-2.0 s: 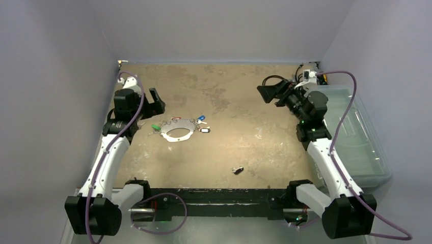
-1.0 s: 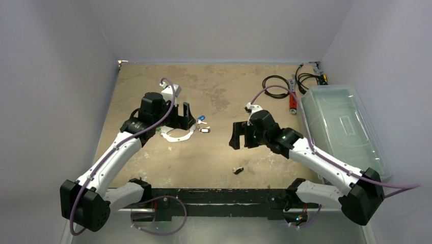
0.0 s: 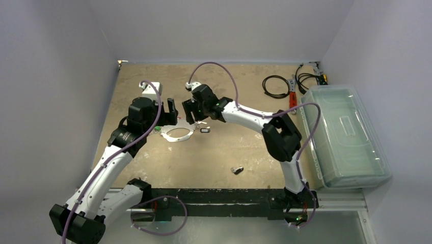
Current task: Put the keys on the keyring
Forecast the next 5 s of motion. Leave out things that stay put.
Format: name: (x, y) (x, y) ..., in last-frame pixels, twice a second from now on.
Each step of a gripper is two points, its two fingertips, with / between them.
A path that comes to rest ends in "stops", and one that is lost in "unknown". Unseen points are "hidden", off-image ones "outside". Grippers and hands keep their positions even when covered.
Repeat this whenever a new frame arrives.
large metal keyring with tagged keys: (178, 129) (178, 129) (178, 130) (176, 130) (176, 132) (174, 140) (171, 149) stops
robot's left gripper: (157, 111)/(177, 112) (154, 111)/(173, 111) (153, 111)/(172, 111) (152, 111)/(171, 110) (152, 111)/(171, 110) (152, 111)/(171, 110) (152, 111)/(171, 110) (147, 110)/(166, 109) (142, 109)/(160, 106) (156, 129)/(165, 125) (166, 142)/(173, 138)
robot's right gripper: (188, 120)/(199, 114) (189, 120)/(196, 116) (194, 130)/(200, 126) (186, 125)/(195, 119) (177, 119)/(187, 111) (183, 133)/(189, 127) (175, 161)/(181, 155) (176, 128)/(184, 123) (175, 136)/(182, 131) (211, 110)/(222, 108) (213, 114)/(224, 112)

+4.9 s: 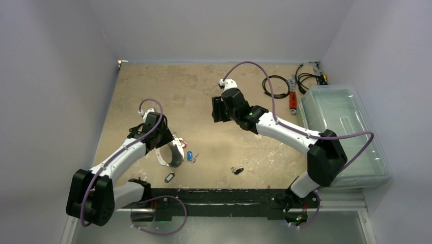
large metal keyring with tagged keys: (171, 151) (171, 151) (171, 151) (171, 151) (171, 149) (175, 141) (179, 134) (188, 127) (195, 130) (197, 135) (193, 138)
robot's left gripper: (165, 141)/(172, 137) (171, 139)/(177, 136) (172, 138)/(177, 136) (174, 136)/(178, 134) (177, 135)/(178, 135) (177, 133)/(178, 133) (178, 112)/(179, 112) (191, 111)/(192, 112) (196, 123)/(197, 124) (198, 127)/(199, 128) (199, 129)/(199, 130)
robot's right gripper: (213, 114)/(224, 111) (212, 116)/(222, 113) (211, 117)/(221, 114) (210, 118)/(220, 115) (210, 118)/(220, 115) (211, 118)/(222, 114) (211, 117)/(221, 108) (212, 134)/(215, 117) (211, 138)/(210, 121) (203, 135)/(202, 120) (202, 131)/(201, 125)

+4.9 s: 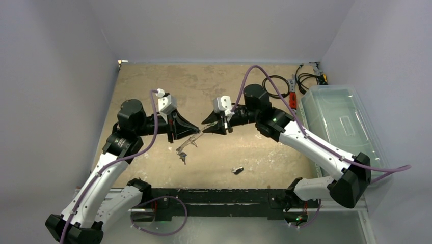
robot's left gripper: (199, 129)/(199, 130) (198, 130)/(199, 131) (195, 127)/(196, 128) (194, 125)/(194, 126) (194, 122)/(194, 123) (193, 121)/(194, 122) (192, 122)/(193, 123) (192, 124)/(192, 125) (192, 124)/(192, 125) (192, 124)/(192, 126) (187, 118)/(192, 134)
robot's right gripper: (202, 131)/(202, 124) (200, 133)/(199, 132) (199, 132)/(199, 132) (200, 132)/(200, 131) (203, 138)/(201, 121) (203, 130)/(203, 117) (196, 132)/(196, 120) (195, 131)/(196, 122) (195, 132)/(195, 124) (192, 128)/(192, 126) (193, 127)/(193, 127)

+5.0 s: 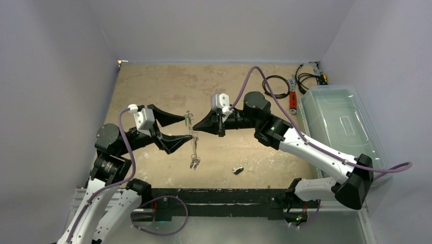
large metal keyring with tagged keys: (192, 137) (203, 131) (210, 133) (205, 136) (205, 137) (204, 138) (203, 139) (204, 147) stops
robot's left gripper: (185, 117)/(192, 135) (180, 114)/(190, 134) (196, 120)/(199, 132) (202, 128)/(204, 134) (202, 128)/(203, 132) (203, 130)/(204, 132) (201, 133)/(201, 134) (200, 139)/(200, 141) (199, 142)/(200, 143) stops
robot's right gripper: (193, 127)/(193, 127) (203, 122)/(203, 122) (207, 125)/(207, 125) (205, 128)/(205, 128) (204, 129)/(204, 129) (204, 130)/(204, 130) (207, 133)/(209, 121) (206, 145)/(206, 137) (201, 147)/(201, 140) (198, 147)/(197, 142) (201, 145)/(200, 139)

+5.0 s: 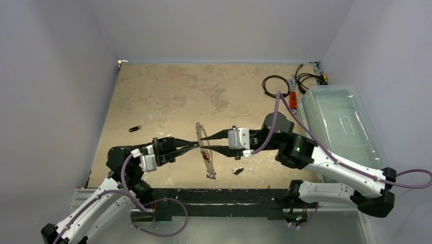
large metal keyring with tagged keys: (205, 150) (202, 149) (199, 148) (196, 148) (199, 145) (202, 144) (205, 143) (205, 143) (206, 142) (206, 146) (204, 146)
robot's left gripper: (199, 142)/(199, 144) (199, 142)/(199, 144) (199, 141)/(199, 143) (195, 131)/(198, 143) (198, 128)/(199, 134) (199, 128)/(200, 136) (198, 129)/(200, 140) (203, 133)/(203, 138) (204, 135)/(205, 137) (203, 139)/(203, 140) (201, 141)/(201, 143)
robot's right gripper: (201, 145)/(200, 140) (198, 144)/(197, 139) (194, 141)/(194, 141) (196, 138)/(196, 138) (201, 135)/(201, 135) (202, 135)/(202, 135) (203, 134)/(203, 134) (203, 134)/(203, 134) (203, 135)/(203, 135) (209, 137)/(212, 122) (204, 145)/(203, 137)

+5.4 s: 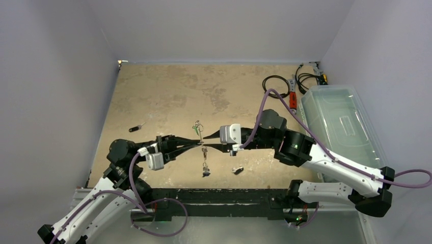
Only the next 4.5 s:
large metal keyring with tagged keys: (203, 147) (205, 147) (205, 147) (206, 142) (209, 137) (220, 118) (245, 103) (250, 101) (262, 101) (262, 102)
robot's left gripper: (201, 141)/(201, 143) (201, 141)/(202, 143) (201, 139)/(202, 143) (192, 123)/(200, 148) (194, 122)/(201, 145) (194, 116)/(203, 137) (197, 114)/(213, 123) (186, 125)/(204, 122) (205, 149)/(225, 148) (223, 161)/(238, 162)
robot's right gripper: (203, 143)/(203, 138) (201, 142)/(201, 140) (200, 140)/(200, 140) (205, 136)/(205, 136) (208, 128)/(208, 128) (218, 109)/(218, 109) (245, 92)/(245, 92) (253, 91)/(253, 91) (266, 90)/(266, 90) (268, 90)/(268, 90)

